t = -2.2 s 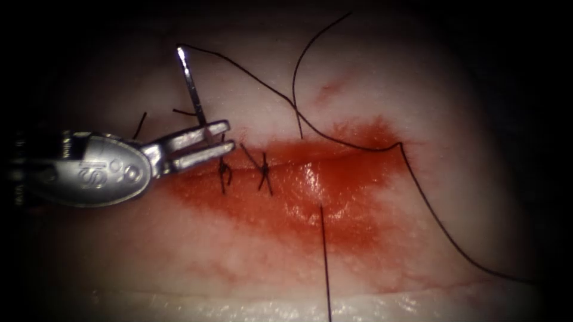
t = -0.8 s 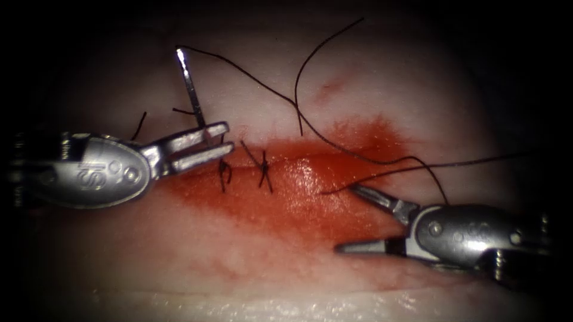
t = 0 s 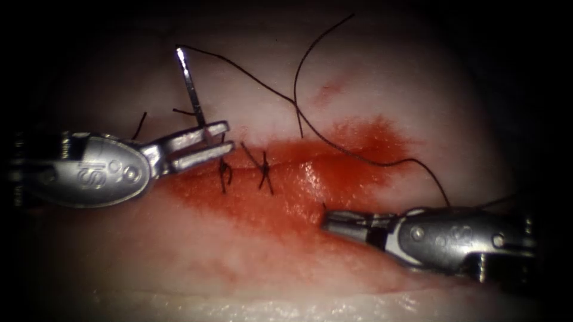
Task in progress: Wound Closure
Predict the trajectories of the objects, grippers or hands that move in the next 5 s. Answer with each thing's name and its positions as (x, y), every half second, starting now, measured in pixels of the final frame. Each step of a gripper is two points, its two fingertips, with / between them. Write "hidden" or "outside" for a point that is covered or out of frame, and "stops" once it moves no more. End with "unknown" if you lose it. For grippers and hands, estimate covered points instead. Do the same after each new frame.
curved suture needle: (193, 93) (208, 50) (222, 13) (222, 35) (219, 53) stops
black suture thread: (354, 148) (358, 146) (370, 142) (373, 138) (371, 136) (371, 136) (372, 134) (368, 127) (361, 119) (358, 117) (365, 125)
left gripper: (229, 126)/(234, 145) (242, 77)/(247, 96) (258, 18)/(262, 33) (213, 10)/(229, 72) (226, 61)/(254, 163) (368, 128)/(395, 244) (456, 160)/(467, 216) (419, 156)/(421, 169) (341, 140)/(343, 155) (303, 120)/(311, 151) (319, 80)/(342, 164)
right gripper: (325, 216)/(322, 225) (333, 228)/(324, 272) (358, 228)/(345, 296) (372, 240)/(357, 308) (366, 245)/(351, 312) (365, 248)/(347, 310) (356, 251)/(341, 312) (332, 223)/(309, 284) (304, 176)/(264, 234) (279, 160)/(251, 195) (270, 172)/(267, 179)

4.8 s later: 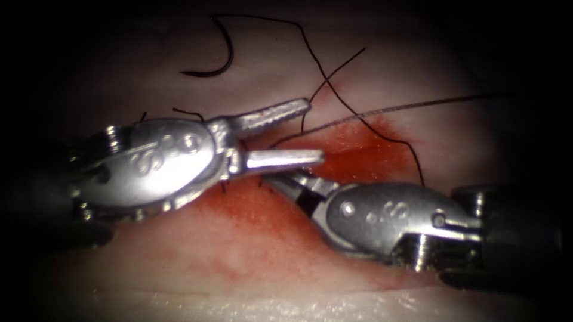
black suture thread: (360, 121) (372, 132) (375, 135) (377, 136) (350, 114) (328, 125) (306, 146) (300, 145) (294, 144) (289, 144) (285, 145)
left gripper: (309, 105)/(323, 157) (335, 44)/(371, 174) (409, 77)/(426, 162) (431, 81)/(442, 151) (384, 28)/(389, 52) (296, 66)/(300, 80) (198, 126)/(202, 140) (189, 121)/(194, 137) (181, 116)/(186, 133) (172, 117)/(177, 134) (162, 127)/(168, 143)
right gripper: (268, 172)/(264, 178) (274, 172)/(270, 181) (263, 173)/(259, 181) (262, 179)/(258, 187) (284, 189)/(279, 199) (315, 185)/(310, 195) (349, 178)/(344, 187) (371, 170)/(366, 180) (392, 163)/(388, 174) (390, 143)/(386, 155) (352, 105)/(347, 116)

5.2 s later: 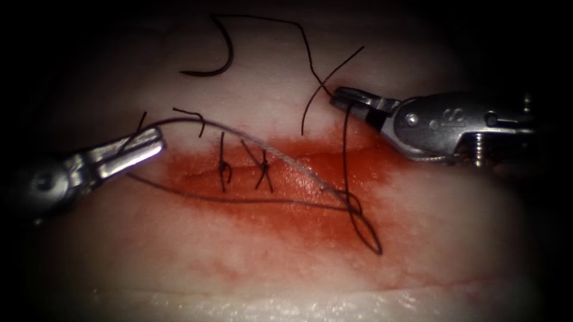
curved suture needle: (219, 53) (219, 53) (216, 61) (184, 59) (157, 55) (170, 51) (202, 59) (209, 62) stops
black suture thread: (283, 146) (286, 138) (276, 136) (252, 144) (239, 151) (256, 137) (267, 136) (268, 130) (267, 123) (293, 109) (318, 96)
left gripper: (158, 131)/(164, 147) (161, 144)/(166, 160) (175, 160)/(180, 176) (184, 169)/(189, 185) (188, 171)/(192, 187) (189, 168)/(194, 184) (186, 167)/(190, 182) (182, 155)/(187, 170) (179, 141)/(184, 157) (224, 111)/(229, 126) (269, 81)/(273, 96)
right gripper: (337, 90)/(332, 101) (380, 38)/(376, 47) outside outside outside outside outside outside (359, 168)/(358, 182) (310, 167)/(309, 181) (261, 167)/(260, 180)

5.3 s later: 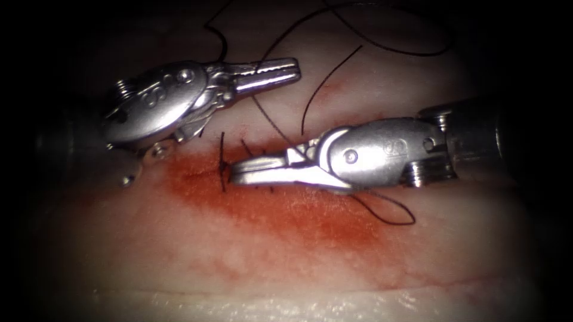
black suture thread: (334, 88) (334, 103) (334, 113) (336, 107) (344, 92) (348, 92) (347, 99) (335, 113) (329, 119) (331, 124) (334, 119)
left gripper: (296, 63)/(300, 78) (286, 113)/(288, 128) (282, 153)/(284, 166) (291, 154)/(292, 169) (313, 112)/(315, 128) (330, 95)/(331, 109) (332, 106)/(333, 118) (303, 135)/(303, 148) (283, 164)/(283, 176) (290, 174)/(290, 186) (288, 151)/(289, 165)
right gripper: (232, 166)/(230, 180) (263, 133)/(260, 145) (280, 109)/(275, 122) (269, 102)/(263, 131) (253, 122)/(248, 169) (251, 149)/(247, 195) (253, 155)/(252, 206) (285, 131)/(279, 174) (309, 131)/(303, 165) (304, 109)/(284, 145) (296, 124)/(280, 155)

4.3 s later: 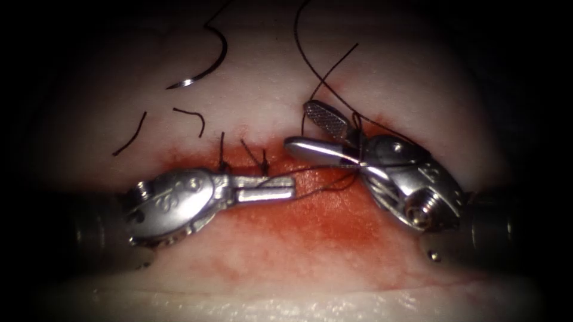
black suture thread: (330, 124) (331, 123) (338, 114) (345, 92) (346, 84) (338, 98) (336, 112) (339, 117) (340, 103) (339, 97) (333, 102)
left gripper: (295, 181)/(295, 193) (283, 163)/(284, 176) (296, 134)/(296, 148) (324, 75)/(324, 88) (336, 55)/(336, 67) (317, 90)/(316, 102) (307, 131)/(307, 145) (314, 158)/(313, 171) (324, 126)/(324, 138) (331, 108)/(332, 121) (325, 124)/(324, 136)
right gripper: (306, 105)/(286, 143) (300, 116)/(281, 148) (289, 136)/(278, 166) (279, 142)/(271, 183) (269, 138)/(263, 189) (276, 117)/(269, 169) (299, 107)/(290, 145) (291, 104)/(270, 141) (319, 78)/(292, 97) (333, 73)/(305, 79) (309, 81)/(282, 86)

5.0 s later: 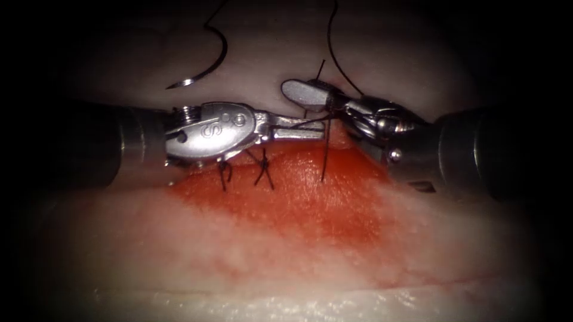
black suture thread: (333, 102) (326, 105) (322, 88) (310, 96) (298, 105) (300, 106) (303, 107) (300, 115) (295, 119) (304, 100) (309, 89)
left gripper: (325, 124)/(324, 136) (315, 128)/(314, 139) (294, 60)/(295, 72) outside outside outside outside outside outside outside (252, 93)/(255, 108)
right gripper: (309, 81)/(282, 86) (293, 89)/(286, 94) (316, 119)/(308, 129) (320, 162)/(311, 170) (323, 205)/(313, 212) (322, 210)/(312, 217) (320, 209)/(309, 216) (329, 208)/(305, 232) (321, 192)/(284, 233) (258, 152)/(243, 172) (221, 128)/(218, 136)

